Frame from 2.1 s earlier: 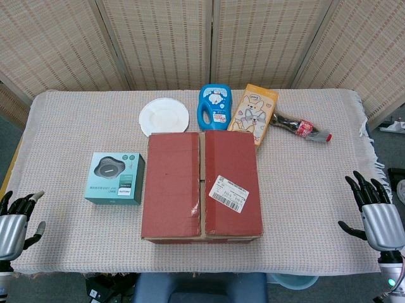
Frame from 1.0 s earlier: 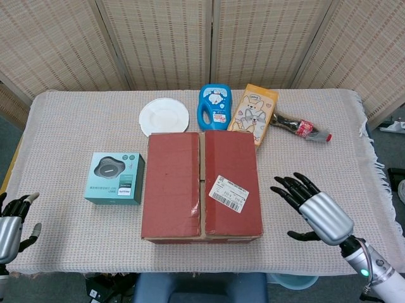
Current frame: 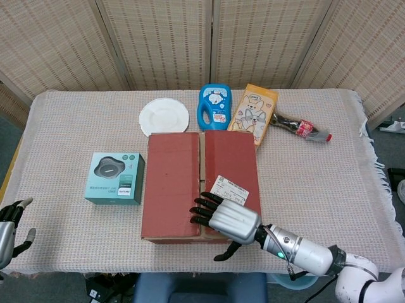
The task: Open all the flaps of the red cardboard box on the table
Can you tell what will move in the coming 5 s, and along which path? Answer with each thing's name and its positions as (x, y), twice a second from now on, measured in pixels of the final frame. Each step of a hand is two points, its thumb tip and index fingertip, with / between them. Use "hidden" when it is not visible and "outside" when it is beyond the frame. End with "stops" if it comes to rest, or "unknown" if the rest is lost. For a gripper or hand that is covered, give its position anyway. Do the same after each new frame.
left robot hand: (34, 230)/(32, 199) (33, 229)/(31, 199) (37, 223)/(36, 195) (56, 209)/(58, 181) (102, 202)/(111, 173) (154, 222)/(169, 190) (188, 237)/(204, 206) (198, 240)/(213, 211) (196, 238)/(208, 210) (183, 225)/(189, 198) (164, 205)/(163, 178)
right robot hand: (215, 259)/(190, 220) (211, 251)/(195, 219) (217, 246)/(207, 214) (243, 241)/(239, 209) (285, 247)/(289, 216) (302, 249)/(308, 220) (309, 247)/(315, 219) (314, 244)/(320, 218) (317, 244)/(324, 218) (320, 244)/(327, 218) (324, 244)/(330, 217)

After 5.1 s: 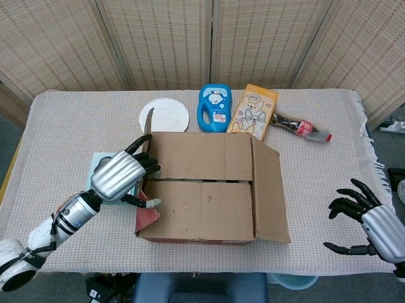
left robot hand: (160, 201)/(158, 174) (138, 191)/(134, 168) (130, 189)/(129, 163) (123, 189)/(135, 169) (121, 193)/(134, 174) (120, 193)/(132, 174) (122, 194)/(135, 175) (124, 195)/(137, 175) (123, 195)/(135, 175) (115, 192)/(125, 172) (114, 194)/(124, 175)
right robot hand: (325, 244)/(331, 217) (322, 245)/(327, 217) (310, 235)/(297, 185) (264, 199)/(244, 155) (237, 185)/(216, 144) (226, 171)/(209, 131) (227, 139)/(216, 96) (239, 115)/(232, 70) (252, 119)/(246, 72) (253, 179)/(239, 132) (248, 211)/(230, 164)

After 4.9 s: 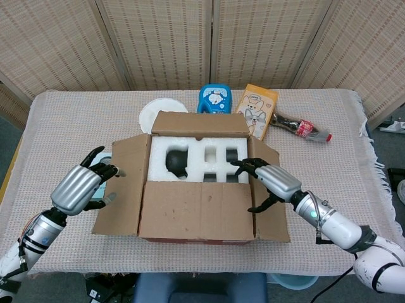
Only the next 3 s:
left robot hand: (115, 194)/(125, 175) (114, 194)/(123, 175) (114, 194)/(123, 175) (115, 194)/(125, 175) (114, 193)/(123, 174) (111, 192)/(120, 173) (92, 187)/(98, 168)
right robot hand: (249, 210)/(231, 163) (244, 212)/(224, 167) (240, 216)/(220, 171) (246, 224)/(224, 171) (273, 263)/(231, 208) (281, 284)/(233, 227) (283, 264)/(250, 209)

